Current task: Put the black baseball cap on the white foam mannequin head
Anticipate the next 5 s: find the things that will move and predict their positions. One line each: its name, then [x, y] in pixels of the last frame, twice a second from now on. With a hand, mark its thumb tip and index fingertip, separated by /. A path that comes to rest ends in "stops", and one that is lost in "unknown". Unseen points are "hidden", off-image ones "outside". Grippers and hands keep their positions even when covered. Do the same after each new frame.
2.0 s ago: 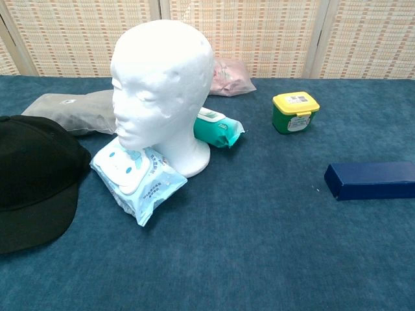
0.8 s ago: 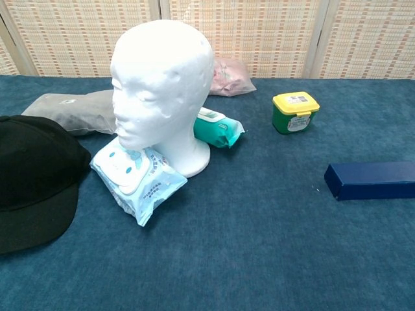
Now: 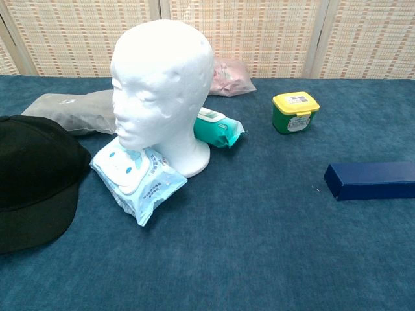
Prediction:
black baseball cap: [16, 181] [16, 181] [16, 180] [14, 165] [9, 156] stops
left robot hand: outside [0, 243]/[10, 224] [0, 226]/[21, 204] [0, 208]/[17, 180] [0, 202]/[4, 168] [0, 207]/[6, 170] [0, 214]/[19, 182] [0, 217]/[25, 183] [0, 214]/[24, 186] [0, 209]/[17, 187] [0, 203]/[9, 188]

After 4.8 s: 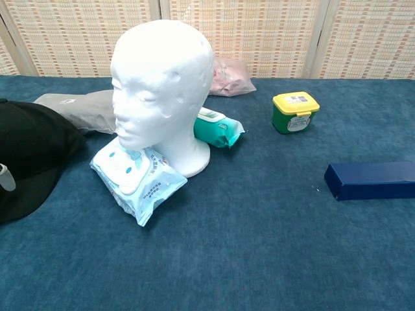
black baseball cap: [8, 156] [8, 156] [8, 154] [11, 144] [14, 133] [16, 123] [18, 119] [14, 119] [10, 114] [12, 101] [16, 80]
left robot hand: [0, 204]/[11, 188] [0, 201]/[7, 188] [0, 195]/[4, 185] [0, 178]/[2, 168] [0, 160]/[0, 149] [0, 150]/[0, 143] outside outside outside outside outside

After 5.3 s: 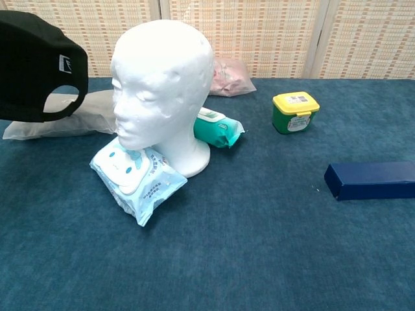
black baseball cap: [16, 65] [21, 39] [43, 22] [70, 15] [96, 15] [123, 20] [144, 21] [158, 29] [164, 41] [164, 55] [161, 64]
left robot hand: outside outside outside outside outside [108, 0]/[114, 0] [144, 0]/[152, 0] [169, 25]/[174, 11] [182, 56]/[181, 42] [174, 88]/[173, 76] [161, 109]/[164, 96]

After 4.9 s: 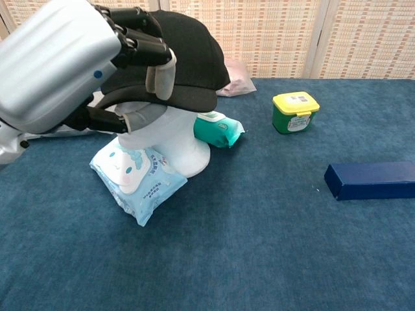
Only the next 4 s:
black baseball cap: [163, 64] [156, 67] [151, 69] [147, 70] [149, 73] [153, 78] stops
left robot hand: [164, 106]/[163, 97] [147, 119]/[166, 92] [128, 119]/[158, 78] [116, 122]/[148, 78] [111, 131]/[142, 73] [89, 144]/[113, 63] [33, 141]/[46, 52] outside outside

